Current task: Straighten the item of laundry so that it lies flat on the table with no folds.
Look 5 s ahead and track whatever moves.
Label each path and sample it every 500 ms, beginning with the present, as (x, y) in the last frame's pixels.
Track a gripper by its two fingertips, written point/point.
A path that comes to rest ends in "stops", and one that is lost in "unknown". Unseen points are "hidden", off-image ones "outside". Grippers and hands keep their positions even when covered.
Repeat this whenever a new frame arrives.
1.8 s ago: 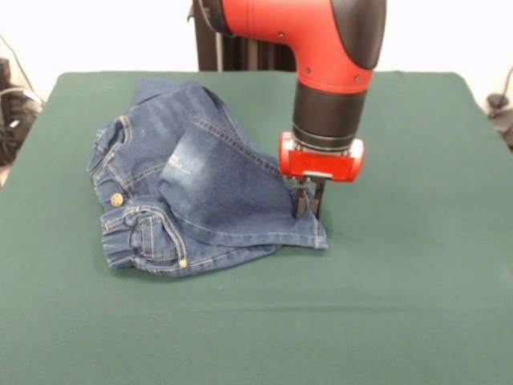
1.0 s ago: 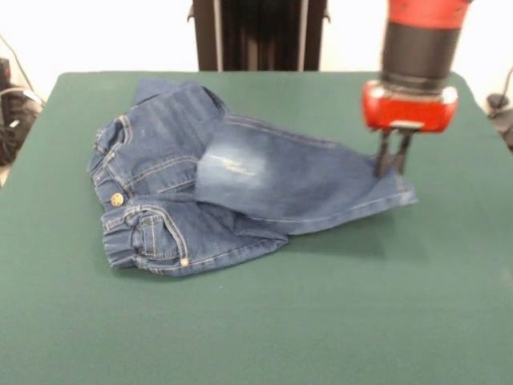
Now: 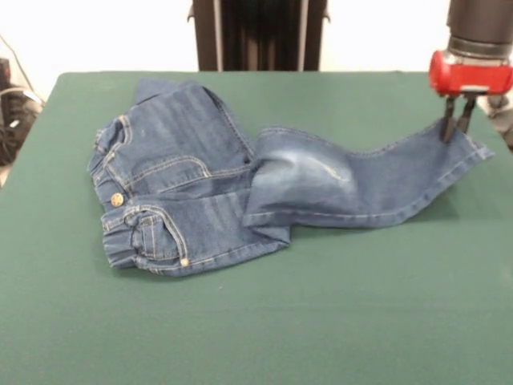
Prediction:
blue denim jeans: (251, 175) (268, 174) (285, 169) (284, 172) (283, 172) (280, 173) stops
red robot gripper: (445, 142)/(462, 136) (502, 121)/(504, 117) (511, 115)/(511, 111) (511, 124)/(511, 120) (484, 132)/(503, 128) (435, 126)/(462, 126) (412, 120)/(447, 124) (427, 118)/(443, 120) (410, 100)/(421, 101) (322, 74)/(332, 75) (168, 56)/(179, 59)

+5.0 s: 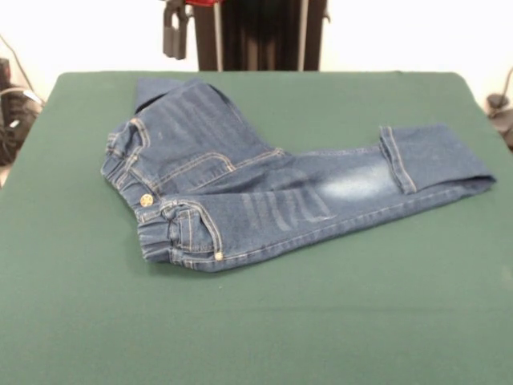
blue denim jeans: (277, 173) (277, 173) (277, 173) (277, 173) (277, 173) (277, 173) (278, 173) (278, 172) (278, 172) (274, 167) (272, 160)
red robot gripper: (168, 56)/(179, 59) (166, 63)/(178, 65) (149, 76)/(184, 82) (110, 80)/(147, 87) (109, 87)/(145, 92) (153, 104)/(189, 102) (171, 108)/(205, 103) (176, 103)/(192, 101) (176, 101)/(192, 99) (182, 66)/(196, 63) (198, 42)/(213, 41)

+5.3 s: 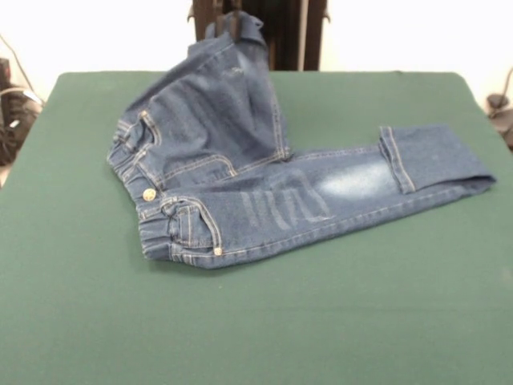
blue denim jeans: (273, 156) (278, 153) (283, 153) (287, 156) (290, 160) stops
red robot gripper: (220, 38)/(235, 41) (263, 38)/(278, 42) (305, 44)/(320, 49) (332, 61)/(346, 66) (339, 77)/(365, 82) (330, 79)/(364, 84) (303, 53)/(337, 58) outside outside (268, 34)/(300, 34) (278, 42)/(309, 40)

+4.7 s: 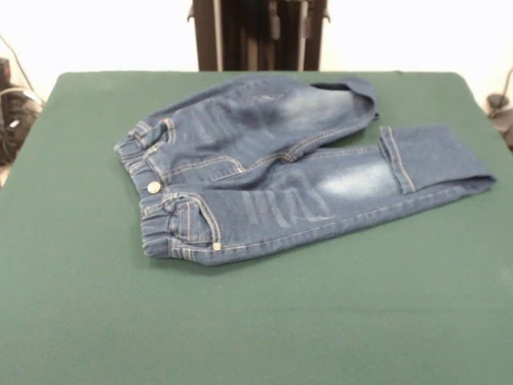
red robot gripper: (275, 38)/(307, 38) (280, 43)/(310, 42) (284, 55)/(312, 51) (290, 60)/(316, 55) (294, 68)/(320, 63) (297, 77)/(322, 74) (297, 82)/(322, 79) (298, 83)/(323, 80) (299, 81)/(324, 79) (300, 75)/(327, 72) (303, 72)/(331, 71)

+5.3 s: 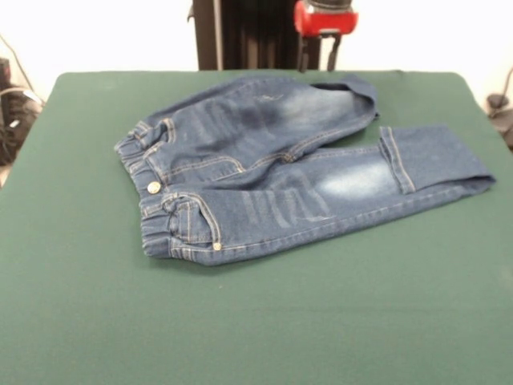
red robot gripper: (302, 73)/(330, 71) (304, 74)/(332, 72) (309, 79)/(338, 77) (314, 88)/(343, 86) (321, 91)/(342, 90) (328, 93)/(341, 91) (329, 85)/(340, 84) (327, 58)/(338, 58) (340, 46)/(351, 48) (319, 52)/(330, 55) (296, 53)/(308, 57)

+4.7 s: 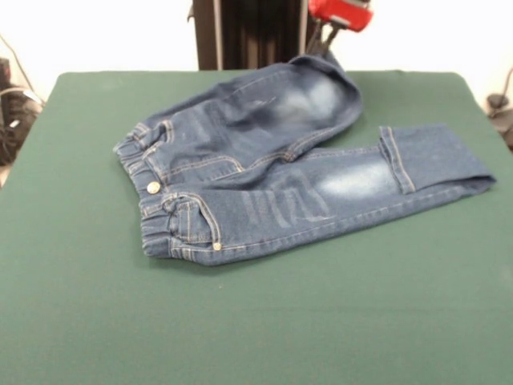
blue denim jeans: (288, 160) (285, 159) (285, 156) (285, 149) (287, 151) (285, 160) (284, 165) (285, 166) (287, 165) (289, 161) (285, 163)
red robot gripper: (309, 55)/(321, 59) (287, 52)/(300, 55) (285, 39)/(299, 43) (295, 0)/(308, 2) (309, 10)/(321, 15) (303, 56)/(316, 61) (309, 86)/(322, 92) (324, 102)/(336, 110) (336, 99)/(346, 109) (335, 75)/(347, 84) (308, 75)/(321, 84)

